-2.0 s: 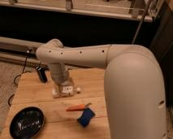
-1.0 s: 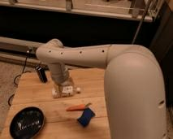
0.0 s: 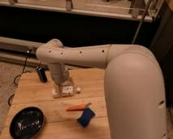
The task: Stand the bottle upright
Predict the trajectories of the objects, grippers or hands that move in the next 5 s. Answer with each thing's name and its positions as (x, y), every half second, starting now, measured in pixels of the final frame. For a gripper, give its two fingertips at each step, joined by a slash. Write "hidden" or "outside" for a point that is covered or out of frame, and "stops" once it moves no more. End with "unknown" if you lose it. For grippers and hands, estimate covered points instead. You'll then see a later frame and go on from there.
robot's right gripper: (70, 86)/(58, 99) (70, 86)/(58, 99) (74, 86)/(63, 97) (83, 84)/(68, 90) (88, 84)/(73, 84) (92, 85)/(76, 83) (92, 86)/(77, 83) (90, 86)/(75, 81) (88, 87)/(79, 77) (83, 86)/(79, 75) (82, 88)/(78, 75)

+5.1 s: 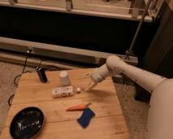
robot's right gripper: (82, 89)/(78, 76) (85, 94)/(77, 82) (82, 93)/(75, 81) (80, 93)/(75, 82) (78, 94)/(74, 82) (76, 94)/(72, 83) (77, 94)/(73, 82) (75, 92)/(72, 85) (75, 95)/(71, 85) (77, 96)/(70, 82) (75, 98)/(69, 84)

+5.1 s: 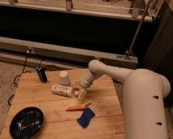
clear plastic bottle with white label: (65, 91) (65, 92) (64, 92) (64, 92) (64, 92) (64, 93) (64, 95) (64, 97) (73, 94) (83, 91) (82, 89)
robot's right gripper: (75, 99)/(69, 85) (73, 99)/(69, 89) (74, 99)/(72, 90) (75, 99)/(72, 90) (73, 99)/(72, 89) (71, 99)/(70, 91) (71, 98)/(70, 92) (74, 98)/(72, 92) (81, 89)/(77, 84) (82, 84)/(78, 79) (79, 81)/(75, 76)

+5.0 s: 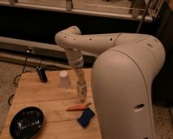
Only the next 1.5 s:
clear plastic bottle with white label: (82, 89) (78, 90) (77, 88) (77, 88)
robot's right gripper: (79, 81)/(75, 76) (76, 84)/(72, 77) (76, 85)/(67, 73) (68, 86)/(57, 71)

